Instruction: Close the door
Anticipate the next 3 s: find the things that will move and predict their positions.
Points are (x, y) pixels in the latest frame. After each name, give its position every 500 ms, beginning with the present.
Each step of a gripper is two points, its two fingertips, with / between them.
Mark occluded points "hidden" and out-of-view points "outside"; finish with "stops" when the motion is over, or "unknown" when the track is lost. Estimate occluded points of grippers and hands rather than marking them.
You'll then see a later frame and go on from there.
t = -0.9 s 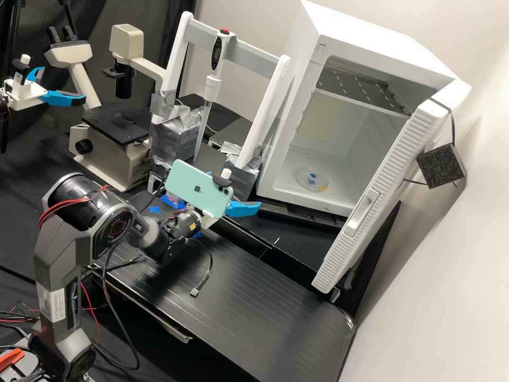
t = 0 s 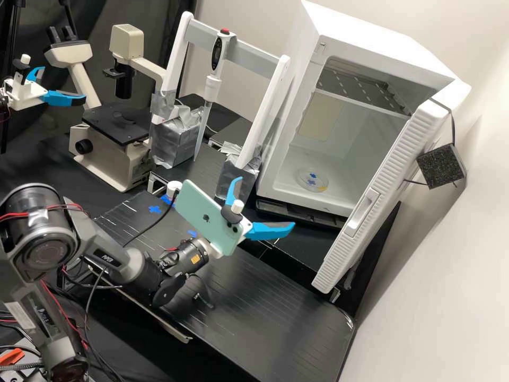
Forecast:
white incubator door: (395, 180) (395, 180) (396, 180) (389, 173) (370, 158) (356, 144) (354, 140)
robot's right gripper: (293, 229)/(233, 178) (344, 264)/(291, 196) (361, 270)/(312, 204) (354, 264)/(305, 197) (310, 214)/(250, 163) (288, 182)/(219, 142) (272, 176)/(205, 134)

